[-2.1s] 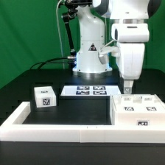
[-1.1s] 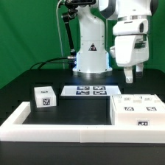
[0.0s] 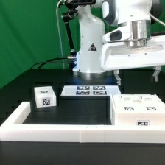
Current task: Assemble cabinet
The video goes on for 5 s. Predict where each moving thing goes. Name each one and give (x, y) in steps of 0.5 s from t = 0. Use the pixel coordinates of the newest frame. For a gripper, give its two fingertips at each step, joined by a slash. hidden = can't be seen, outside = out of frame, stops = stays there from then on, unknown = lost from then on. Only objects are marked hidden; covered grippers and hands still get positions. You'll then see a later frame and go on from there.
white cabinet body with doors: (138, 112) (138, 112) (138, 112) (138, 112) (138, 112) (138, 112) (138, 112) (138, 111) (138, 110) (138, 108) (138, 105)
gripper: (124, 86)/(152, 83) (123, 87)/(151, 84) (117, 95)/(146, 93) (117, 100)/(146, 97) (114, 107)/(143, 105) (116, 110)/(146, 108) (117, 111)/(145, 108) (130, 110)/(138, 109) (134, 110)/(134, 110) (132, 95)/(132, 95) (133, 87)/(133, 87)

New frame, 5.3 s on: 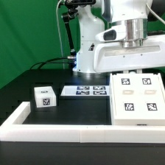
white cabinet body with doors: (138, 103) (139, 100) (140, 100) (141, 101) (141, 103) stops
gripper: (132, 86)/(132, 86) (135, 73)/(135, 73) (136, 73)/(136, 73) (137, 67)/(137, 67) (128, 69)/(145, 67) (98, 77)/(125, 74) (58, 82)/(85, 80) (57, 82)/(83, 80) (37, 85)/(62, 83) (31, 91)/(56, 88) (30, 97)/(55, 94)

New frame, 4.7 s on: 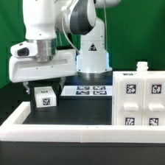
white cabinet top block: (45, 97) (46, 97) (50, 91) (60, 81) (85, 64) (98, 59) (110, 53) (123, 53) (137, 52) (140, 54) (142, 56)
gripper: (30, 94)/(56, 90) (31, 97)/(56, 94) (36, 98)/(53, 95) (47, 83)/(65, 81) (75, 64)/(95, 62) (92, 56)/(113, 55) (98, 53)/(119, 51) (118, 50)/(141, 49) (123, 53)/(147, 51) (126, 54)/(151, 52) (128, 57)/(154, 55)

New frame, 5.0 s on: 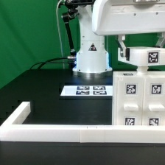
white cabinet body with doors: (141, 103) (141, 103) (141, 103) (142, 103) (142, 103) (143, 103) (143, 102) (144, 102) (144, 102) stops
white cabinet top block: (142, 56) (143, 59) (144, 61) (145, 62) (146, 62) (146, 62) (146, 62) (146, 61) (146, 62) (145, 63) (144, 63)
gripper: (128, 57)/(154, 55) (131, 62)/(156, 60) (131, 63)/(156, 61) (132, 63)/(156, 61) (131, 63)/(157, 61) (133, 62)/(161, 61) (135, 62)/(159, 61) (141, 61)/(157, 61) (146, 61)/(150, 62) (146, 62)/(142, 65) (150, 58)/(147, 60)

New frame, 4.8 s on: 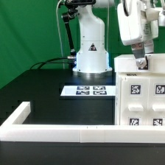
gripper: (149, 62)/(144, 66) (153, 49)/(151, 49) (150, 50)/(158, 48) (142, 51)/outside (138, 52)/outside (134, 52)/outside (139, 54)/outside (140, 60)/(161, 56) (138, 63)/(157, 59) (137, 63)/(153, 59) (134, 63)/(155, 59)

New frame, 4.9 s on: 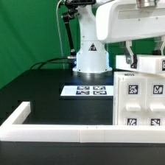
white cabinet top block: (143, 64) (145, 64) (146, 65) (144, 65) (144, 65) (146, 65) (147, 64) (143, 65) stops
gripper: (135, 63)/(155, 59) (132, 63)/(158, 60) (134, 63)/(161, 60) (134, 63)/(158, 61) (137, 63)/(155, 62) (141, 63)/(152, 62) (150, 61)/(150, 63) (154, 61)/(147, 63) (158, 47)/(155, 46) (153, 48)/(161, 44) (139, 49)/outside

